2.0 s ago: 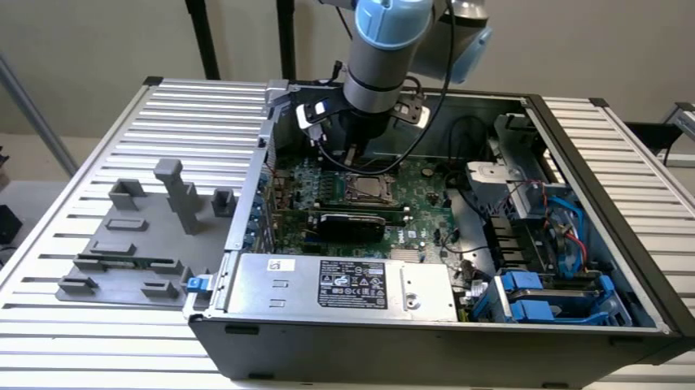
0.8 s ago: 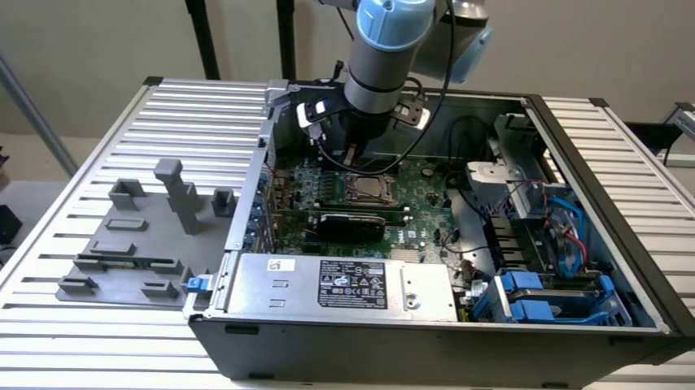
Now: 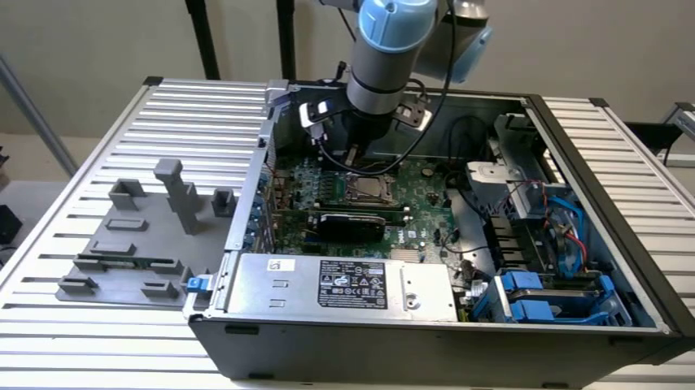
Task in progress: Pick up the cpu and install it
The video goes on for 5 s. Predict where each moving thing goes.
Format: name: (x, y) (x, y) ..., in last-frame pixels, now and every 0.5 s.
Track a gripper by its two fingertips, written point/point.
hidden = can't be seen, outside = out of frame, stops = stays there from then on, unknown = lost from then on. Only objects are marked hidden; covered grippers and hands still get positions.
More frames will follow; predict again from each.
gripper: (352, 168)/(352, 168) (354, 169)/(354, 169) (357, 169)/(357, 169) (359, 170)/(359, 169) stops

